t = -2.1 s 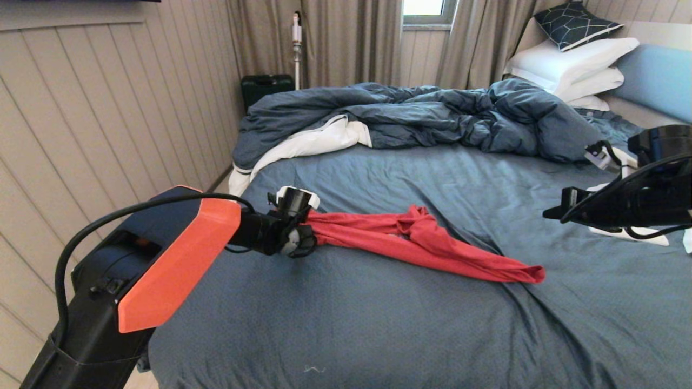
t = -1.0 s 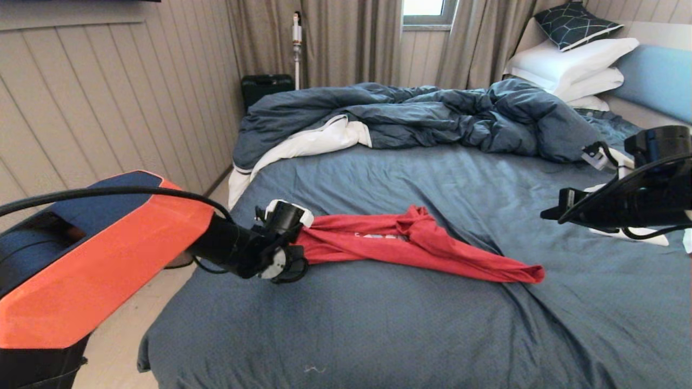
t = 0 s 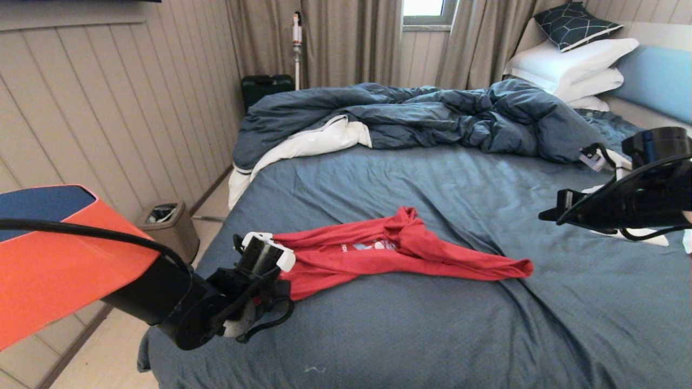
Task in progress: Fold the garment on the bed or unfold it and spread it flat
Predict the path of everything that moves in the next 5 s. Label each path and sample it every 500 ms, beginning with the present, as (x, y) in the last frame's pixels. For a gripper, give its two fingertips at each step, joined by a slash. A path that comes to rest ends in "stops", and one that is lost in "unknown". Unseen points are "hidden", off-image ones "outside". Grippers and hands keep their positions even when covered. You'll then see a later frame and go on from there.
red T-shirt: (378, 253) (378, 253) (378, 253) (378, 253) (378, 253) (373, 257) (363, 267) (355, 278) (353, 285) stops
robot's left gripper: (258, 286)/(275, 287) (253, 260)/(291, 260) (266, 255)/(306, 250) (289, 255)/(291, 255) (290, 248)/(291, 247) (267, 268)/(268, 268) (271, 310)/(273, 310) (292, 379)/(294, 380) outside (291, 338)/(338, 348) (267, 245)/(312, 242)

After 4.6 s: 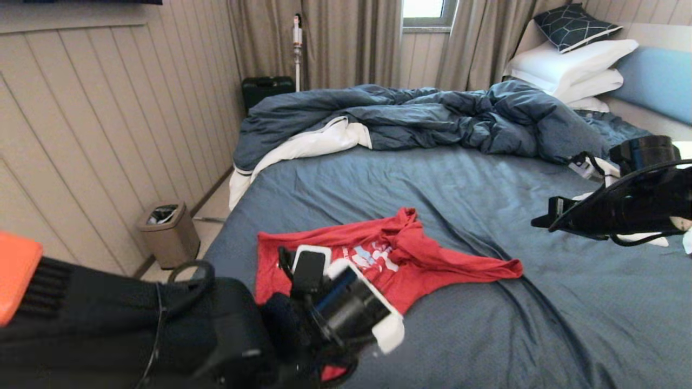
red T-shirt: (353, 285) (353, 285) (353, 285) (353, 285) (353, 285) (353, 285) (353, 285) (355, 283) (365, 278) (370, 277) (371, 280)
robot's left gripper: (286, 313)/(335, 320) (257, 240)/(301, 236) (237, 243)/(280, 237) (245, 238)/(287, 233) (245, 242)/(288, 238) (245, 243)/(288, 239) (246, 245)/(288, 241) (247, 247)/(289, 243) (249, 249)/(291, 245) stops
robot's right gripper: (535, 222)/(536, 223) (535, 223)/(536, 223) (505, 219)/(506, 220) (444, 245)/(445, 245) (414, 245)/(436, 243) (398, 253)/(432, 243) (406, 247)/(430, 239) (432, 228)/(435, 228) (481, 215)/(483, 215) (494, 227)/(497, 227) (504, 247)/(518, 245)

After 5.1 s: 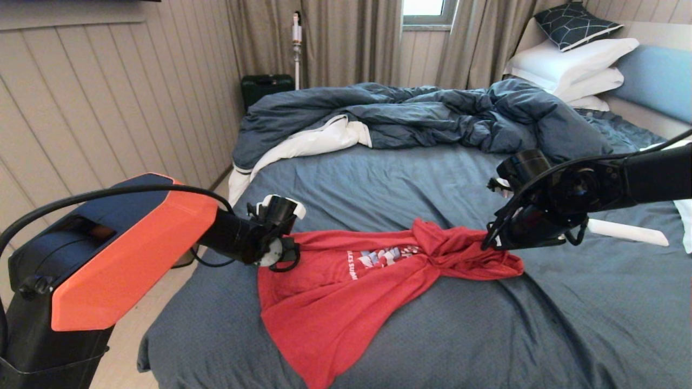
robot's right gripper: (498, 244)/(521, 241) (489, 227)/(532, 223) (456, 232)/(500, 226) (432, 231)/(477, 222) (409, 248)/(460, 234) (404, 270)/(451, 259) (410, 277)/(456, 266) (443, 296)/(496, 284) (495, 340)/(558, 326) (489, 310)/(556, 301) (444, 258)/(485, 253)

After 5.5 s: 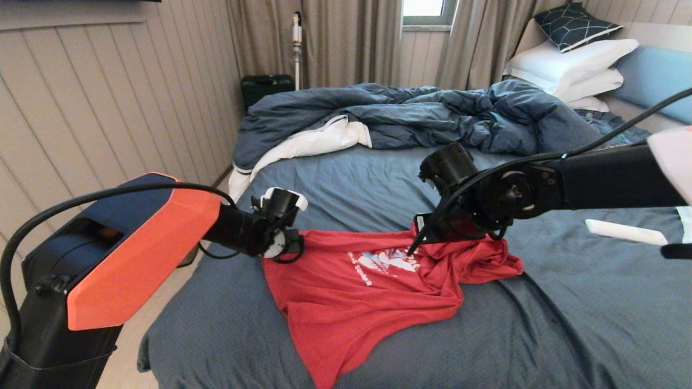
robot's left gripper: (254, 244)/(295, 240) (238, 233)/(278, 227) stops
robot's right gripper: (435, 232)/(437, 232) (437, 225)/(439, 224) (426, 225)/(442, 224) (413, 230)/(443, 226) (424, 225)/(427, 225) (429, 205)/(430, 205) (457, 190)/(459, 190) (455, 191)/(465, 191) (448, 188)/(478, 190) (427, 234)/(472, 234) (425, 262)/(476, 263)

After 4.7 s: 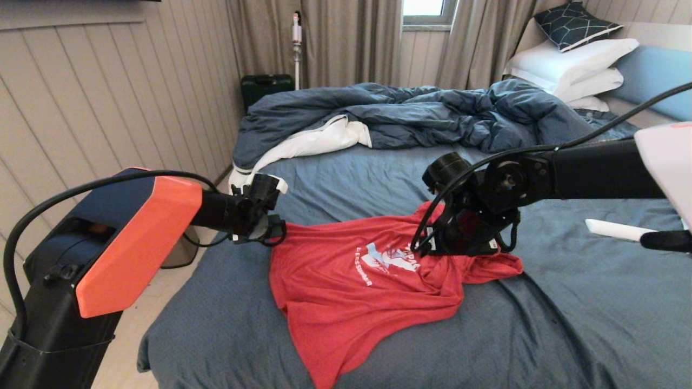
red T-shirt: (379, 276) (379, 276) (379, 276) (379, 276) (379, 276) (385, 277) (406, 288) (422, 300) stops
robot's left gripper: (239, 234)/(279, 227) (239, 235)/(280, 228) (240, 235)/(280, 229) (240, 236)/(281, 230) (241, 238)/(281, 232) (242, 238)/(282, 232) (242, 239)/(282, 233) (242, 238)/(282, 233) (241, 234)/(282, 228) (240, 222)/(275, 216) (259, 217)/(260, 217)
robot's right gripper: (424, 254)/(472, 252) (431, 263)/(483, 265) (441, 253)/(493, 268) (452, 251)/(485, 262) (471, 260)/(473, 260) (517, 278)/(520, 278) (576, 306)/(579, 307) (584, 356)/(612, 362) (578, 315)/(640, 327) (553, 248)/(584, 256) (518, 204)/(520, 205)

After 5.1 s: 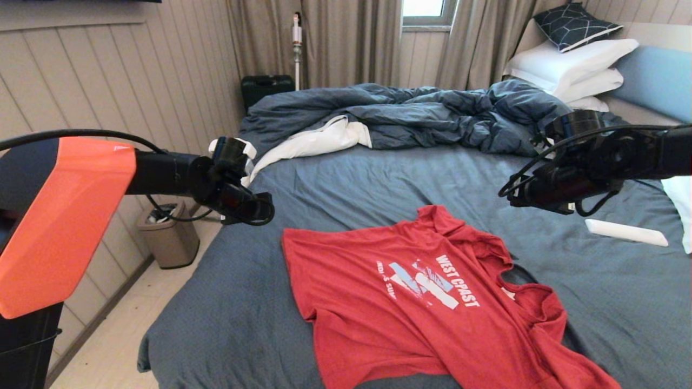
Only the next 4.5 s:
robot's left gripper: (260, 218)/(261, 217) (271, 226)/(272, 226) (279, 230)/(280, 230) (280, 231)/(281, 231) (284, 235)/(285, 235) (280, 233)/(299, 230) (271, 238)/(301, 233) (278, 244)/(299, 241) (295, 243)/(296, 242) (273, 208)/(274, 208)
robot's right gripper: (513, 203)/(515, 204) (492, 202)/(494, 203) (481, 198)/(502, 204) (474, 196)/(507, 205) (489, 202)/(491, 203) stops

